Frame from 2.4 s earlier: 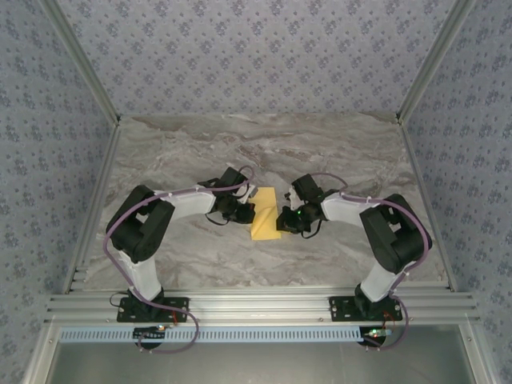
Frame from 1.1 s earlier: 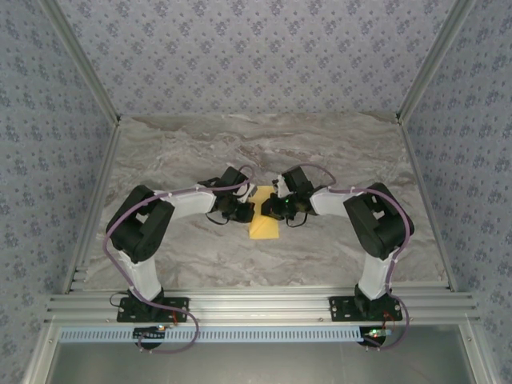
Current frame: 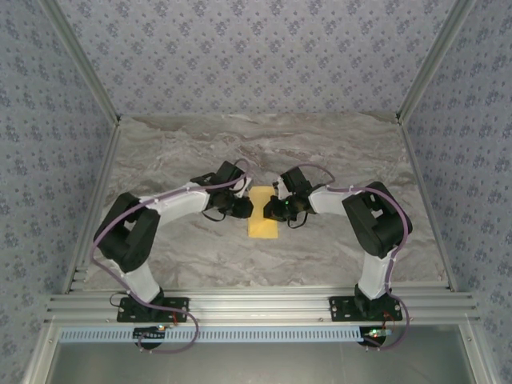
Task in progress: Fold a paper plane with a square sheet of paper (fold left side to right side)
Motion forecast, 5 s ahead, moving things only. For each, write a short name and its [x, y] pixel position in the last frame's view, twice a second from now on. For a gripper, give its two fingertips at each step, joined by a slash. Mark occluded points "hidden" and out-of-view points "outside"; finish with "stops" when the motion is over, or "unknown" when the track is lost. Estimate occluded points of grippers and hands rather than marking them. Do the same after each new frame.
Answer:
robot's left gripper: [245, 212]/[249, 213] [263, 228]/[268, 229] [259, 233]/[264, 233] [253, 235]/[258, 235] [254, 236]/[254, 236] [255, 236]/[255, 236] [255, 236]/[255, 236] [255, 236]/[255, 236] [255, 236]/[255, 236] [263, 222]/[264, 222] [261, 232]/[261, 232]
robot's right gripper: [264, 217]/[265, 217] [264, 217]/[265, 217] [264, 217]/[266, 217] [264, 217]/[266, 217] [266, 216]/[266, 217] [254, 220]/[254, 220] [257, 225]/[258, 225] [264, 221]/[264, 221] [272, 214]/[272, 214] stops

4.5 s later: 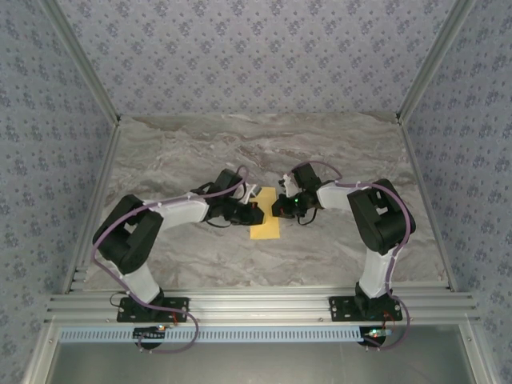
yellow paper sheet: [264, 213] [264, 213] [264, 213] [264, 212] [264, 212] [264, 212] [264, 211] [266, 193] [259, 151] [252, 151] [243, 177]
robot's left gripper: [264, 222]/[264, 222] [261, 232]/[261, 232] [254, 239]/[254, 239] [241, 241]/[244, 241] [248, 214]/[257, 212] [253, 214]/[254, 214] [252, 212]/[254, 211] [227, 195]/[239, 190] [241, 172]/[247, 168] [244, 162]/[244, 162] [239, 188]/[239, 188]
robot's right gripper: [272, 215]/[272, 215] [272, 215]/[273, 215] [273, 215]/[273, 215] [271, 212]/[273, 213] [276, 202]/[288, 205] [270, 213]/[281, 216] [261, 211]/[268, 214] [271, 186]/[271, 187] [259, 157]/[259, 157] [259, 156]/[260, 157] [310, 170]/[333, 175]

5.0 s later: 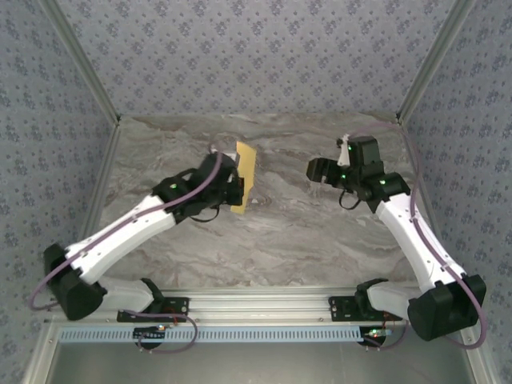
yellow paper sheet: [243, 177] [230, 215] [240, 219] [252, 218] stops
robot's left gripper: [239, 187]/[239, 187] [227, 215]/[227, 215] [249, 221]/[249, 221] [257, 223]/[262, 225] [253, 211]/[268, 212] [230, 221]/[243, 214] [235, 224]/[248, 216] [239, 227]/[251, 220] [244, 225]/[247, 223] stops
robot's right gripper: [309, 169]/[332, 174] [339, 187]/[369, 195] [343, 193]/[373, 201] [339, 196]/[370, 203] [307, 200]/[329, 204] [259, 199]/[274, 202] [250, 189]/[262, 191] [251, 192]/[263, 194] [256, 194]/[269, 195] [258, 235]/[275, 221] [244, 251]/[257, 232]

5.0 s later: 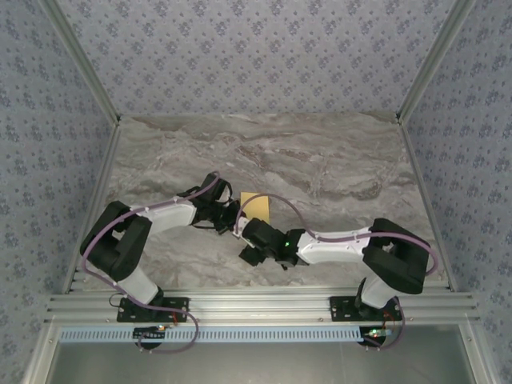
robot's left gripper: [247, 224]/[247, 224] [242, 226]/[246, 223] [238, 206]/[243, 203] [254, 201]/[256, 200] [253, 209]/[254, 209] stops
robot's right gripper: [244, 251]/[257, 232] [249, 238]/[249, 238] [249, 238]/[249, 237] [250, 237]/[251, 237] [255, 231]/[255, 231] [258, 227]/[258, 227] [261, 226]/[261, 226] stops

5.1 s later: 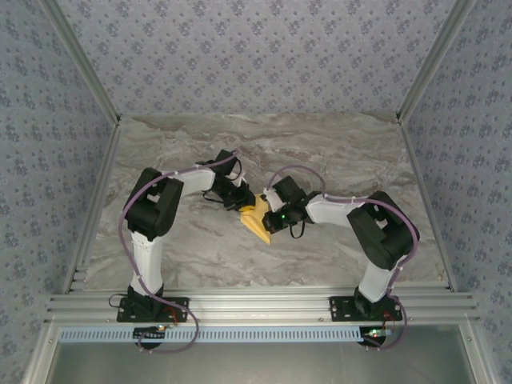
robot's left gripper: [253, 209]/[255, 208] [245, 191]/[247, 190] [254, 218]/[255, 218] [254, 223]/[255, 222] [251, 227]/[252, 226] stops
robot's right gripper: [265, 226]/[265, 226] [265, 226]/[265, 226] [265, 227]/[265, 226] [265, 227]/[265, 227] [265, 226]/[265, 226] [263, 212]/[269, 210] [256, 235]/[259, 235] [259, 239]/[263, 239] [263, 243]/[266, 243] [269, 243]/[270, 243] [264, 241]/[264, 241]

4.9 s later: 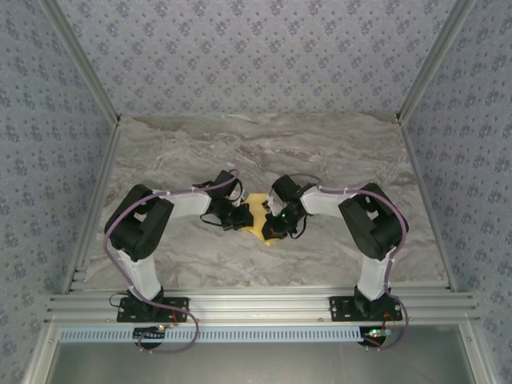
robot's left gripper: [251, 227]/[252, 227] [254, 227]/[255, 227] [259, 233]/[259, 233] [256, 233]/[256, 233] [237, 220]/[237, 220] [223, 211]/[227, 209] [233, 218]/[242, 213] [247, 215]/[254, 210] [251, 208]/[257, 203] [251, 208]/[257, 203] [247, 207]/[255, 201]
robot's right gripper: [264, 241]/[264, 241] [265, 241]/[265, 241] [265, 241]/[265, 241] [265, 241]/[266, 241] [266, 241]/[266, 241] [264, 238]/[269, 237] [263, 219]/[272, 218] [266, 214]/[280, 210] [255, 236]/[269, 227] [259, 235]/[268, 229] [262, 233]/[265, 231]

